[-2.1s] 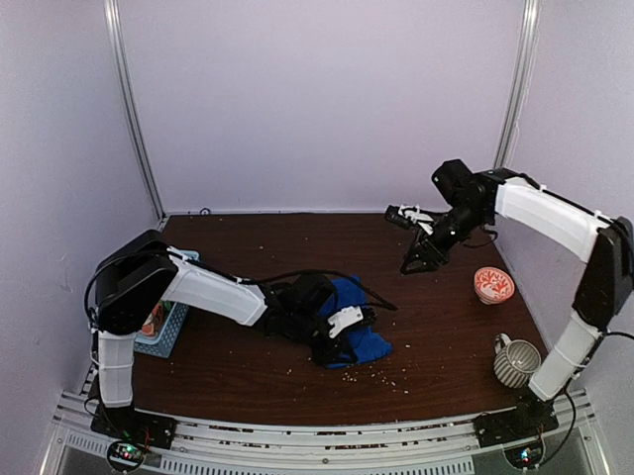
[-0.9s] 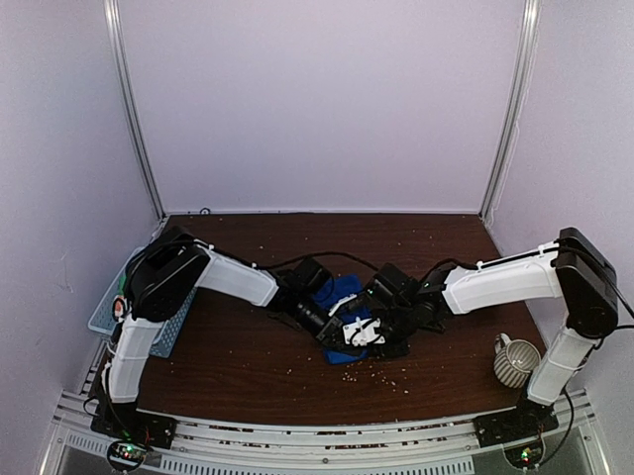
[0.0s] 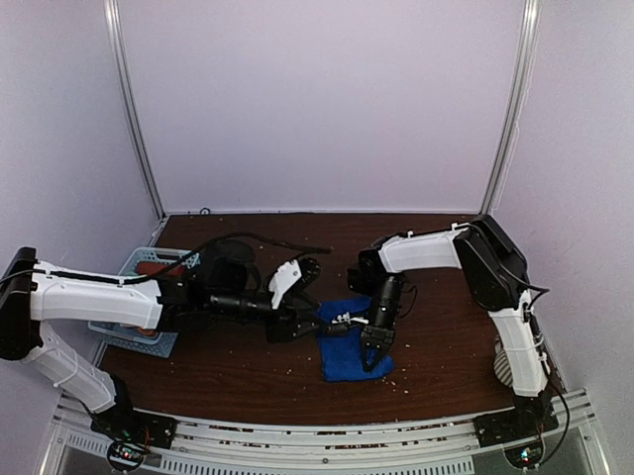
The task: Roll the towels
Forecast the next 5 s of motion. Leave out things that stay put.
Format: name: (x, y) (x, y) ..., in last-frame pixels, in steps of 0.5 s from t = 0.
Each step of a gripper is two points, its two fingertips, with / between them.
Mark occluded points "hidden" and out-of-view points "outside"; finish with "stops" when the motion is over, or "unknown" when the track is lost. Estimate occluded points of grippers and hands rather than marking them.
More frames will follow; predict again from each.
robot's left gripper: (319, 306)/(326, 324) (351, 348)/(353, 369) (357, 366)/(357, 372) (360, 363)/(361, 366) (359, 355)/(360, 356) (357, 355)/(358, 356) (355, 355)/(356, 355) (328, 332)/(333, 337) (317, 299)/(325, 321) (339, 345)/(342, 366) (346, 353)/(347, 373)
robot's right gripper: (368, 370)/(368, 368) (368, 368)/(368, 368) (368, 368)/(368, 368) (384, 315)/(383, 307) (408, 301)/(407, 281) (377, 361)/(373, 337) (364, 364)/(360, 347) (357, 365)/(355, 358) (352, 359)/(351, 356) (351, 362)/(351, 361) (353, 364)/(353, 363)

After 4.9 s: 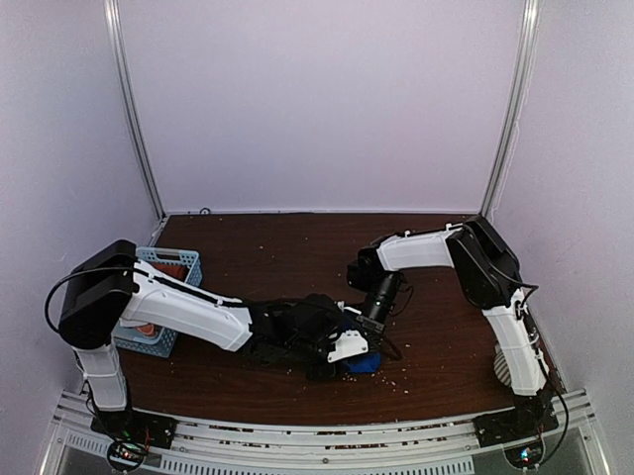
robot's left gripper: (346, 351)/(348, 370) (348, 357)/(348, 368) (350, 360)/(351, 366) (354, 361)/(355, 366) (360, 360)/(361, 364) (358, 353)/(359, 354) (357, 354)/(358, 355) (357, 354)/(358, 355) (342, 348)/(347, 353) (288, 280)/(298, 293) (341, 330)/(344, 351)
robot's right gripper: (352, 364)/(353, 363) (355, 363)/(355, 362) (375, 333)/(375, 328) (361, 335)/(363, 331) (363, 308)/(367, 300) (410, 299)/(401, 279) (380, 376)/(371, 336) (366, 365)/(360, 339) (360, 366)/(356, 353) (356, 368)/(353, 360) (356, 369)/(355, 365)

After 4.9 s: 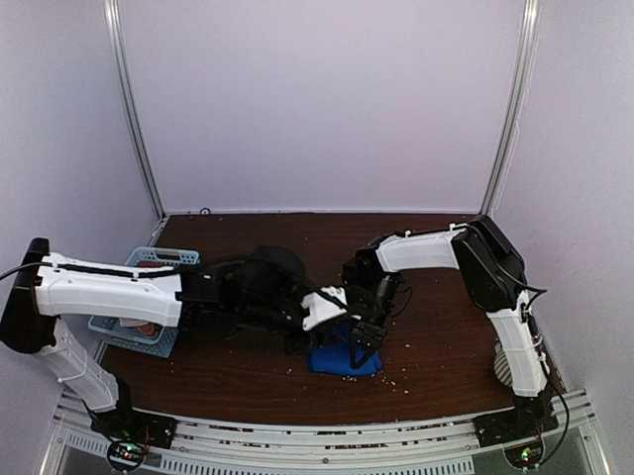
blue towel: (343, 349) (344, 351) (344, 352) (349, 346) (355, 339) (358, 336) (358, 336) (357, 336) (354, 337) (345, 343) (337, 347)
robot's left gripper: (336, 318)/(339, 338) (335, 353)/(335, 374) (340, 357)/(340, 368) (346, 358)/(346, 366) (356, 347)/(357, 352) (356, 343)/(358, 345) (355, 341)/(357, 342) (355, 342)/(357, 343) (354, 341)/(356, 342) (328, 331)/(335, 337) (247, 269)/(262, 277)
robot's right gripper: (355, 369)/(355, 365) (356, 369)/(356, 365) (357, 369)/(357, 365) (353, 331)/(357, 308) (415, 200)/(442, 177) (396, 340)/(395, 312) (386, 350)/(383, 322) (383, 351)/(378, 323) (372, 349)/(368, 327) (360, 347)/(358, 339) (351, 351)/(349, 344)

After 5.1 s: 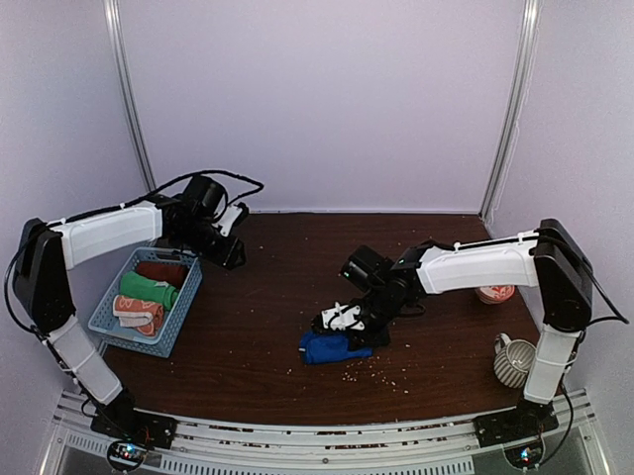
blue towel: (336, 346) (331, 344) (330, 344) (330, 344) (338, 342) (343, 335) (348, 326) (350, 321) (350, 323) (347, 323) (339, 325)
robot's left gripper: (231, 257)/(246, 263) (253, 270)/(270, 290) (325, 333)/(331, 360) (330, 333)/(333, 359) (331, 337)/(333, 354) (345, 323)/(349, 336) (350, 320)/(355, 328) (350, 321)/(354, 328) (350, 323)/(354, 330) (347, 323)/(353, 331) (331, 323)/(340, 335)
robot's right gripper: (350, 351)/(349, 345) (343, 346)/(343, 342) (344, 347)/(343, 344) (344, 348)/(344, 345) (347, 347)/(346, 340) (395, 302)/(396, 290) (406, 313)/(409, 294) (371, 331)/(371, 303) (361, 335)/(358, 307) (357, 330)/(354, 313) (346, 330)/(344, 316)

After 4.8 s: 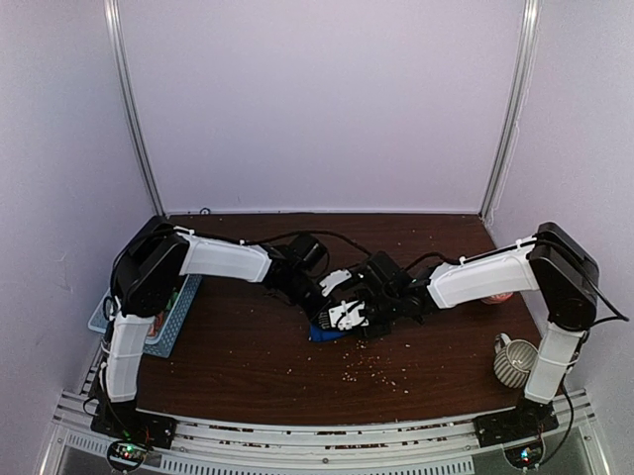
blue towel: (343, 325) (330, 327) (326, 326) (324, 325) hidden hidden hidden (312, 330) (287, 305) (225, 265) (163, 263)
robot's left gripper: (339, 322)/(347, 333) (307, 327)/(320, 344) (269, 287)/(294, 317) (306, 291)/(317, 320) (328, 328)/(330, 360) (329, 323)/(330, 354) (338, 331)/(337, 353) (335, 332)/(334, 340) (278, 302)/(279, 311) (215, 259)/(218, 268) (161, 257)/(166, 263)
robot's right gripper: (352, 329)/(350, 315) (339, 335)/(336, 322) (336, 331)/(334, 320) (335, 330)/(333, 321) (336, 341)/(335, 335) (342, 346)/(342, 342) (348, 346)/(347, 341) (377, 315)/(374, 305) (393, 303)/(388, 292) (394, 307)/(388, 296) (393, 309)/(388, 299)

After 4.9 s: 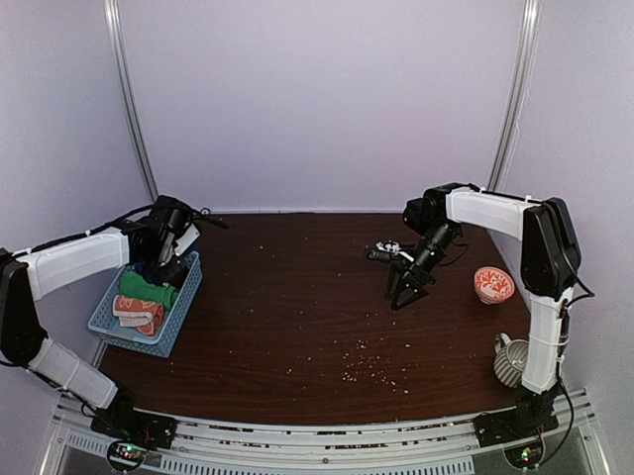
blue towel: (158, 265) (193, 252) (227, 238) (227, 247) (206, 268) (248, 280) (258, 272) (257, 284) (256, 297) (254, 300) (252, 302)
light blue plastic basket: (147, 301) (174, 287) (202, 272) (212, 267) (212, 267) (238, 276) (255, 279) stops
orange patterned towel: (139, 315) (166, 298) (193, 281) (203, 276) (203, 277) (230, 290) (246, 293) hidden hidden hidden (258, 284)
green rolled towel: (148, 290) (176, 275) (204, 260) (214, 255) (215, 255) (229, 266) (241, 266) (246, 266) (250, 266) hidden hidden
dark red rolled towel: (161, 273) (189, 259) (216, 245) (227, 241) (229, 241) (243, 248) (250, 249) stops
robot's left gripper: (162, 255)/(167, 261) (179, 257)/(184, 263) (235, 237)/(240, 242) (214, 222)/(217, 229) (203, 263)/(204, 271) (250, 274)/(249, 281) (255, 266)/(256, 274) (250, 294)/(251, 301) (256, 304)/(256, 312) (253, 300)/(254, 317) (249, 288)/(251, 311)
robot's right gripper: (393, 309)/(388, 298) (393, 312)/(388, 302) (392, 316)/(387, 307) (393, 318)/(388, 309) (393, 319)/(388, 311) (393, 319)/(388, 311) (393, 319)/(387, 311) (391, 321)/(386, 313) (391, 321)/(386, 313) (390, 323)/(385, 315) (389, 326)/(383, 317)

